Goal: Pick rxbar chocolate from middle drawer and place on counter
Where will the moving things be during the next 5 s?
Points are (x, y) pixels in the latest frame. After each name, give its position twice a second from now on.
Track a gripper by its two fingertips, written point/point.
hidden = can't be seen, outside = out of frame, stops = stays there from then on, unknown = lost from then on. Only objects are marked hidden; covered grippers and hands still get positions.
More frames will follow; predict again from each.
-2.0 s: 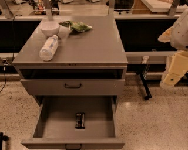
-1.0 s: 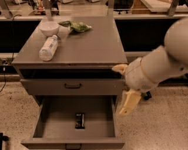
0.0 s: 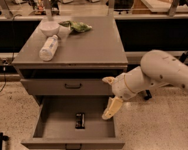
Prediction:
robot gripper: (103, 80)/(103, 118) (97, 84)/(93, 119) (93, 87)/(87, 119) (90, 90)/(86, 122) (86, 96)/(83, 128) (84, 102)/(83, 133) (83, 105)/(82, 134) (84, 104)/(83, 132) (82, 106)/(81, 132) (79, 108)/(79, 131) (78, 113)/(77, 129)

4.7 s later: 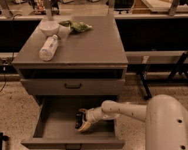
black rxbar chocolate bar: (80, 121) (80, 122) (80, 123) (81, 119) (85, 113) (90, 105) (97, 93) (99, 74) (95, 55) (92, 49) (91, 49)
robot gripper: (78, 110)/(78, 131) (78, 115)/(77, 129) (77, 117)/(77, 128) (77, 112)/(79, 124) (81, 105)/(82, 118) (85, 96)/(88, 111) (91, 83)/(93, 99) (94, 65)/(95, 80) (91, 47)/(91, 60) (91, 40)/(88, 52) (91, 41)/(87, 51)

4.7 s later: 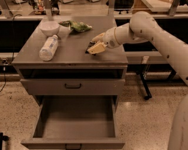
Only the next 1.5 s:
black rxbar chocolate bar: (92, 48) (91, 49) (91, 51) (91, 53)
robot gripper: (92, 40)/(88, 51) (91, 41)/(86, 52) (95, 38)/(87, 56) (99, 35)/(88, 59)

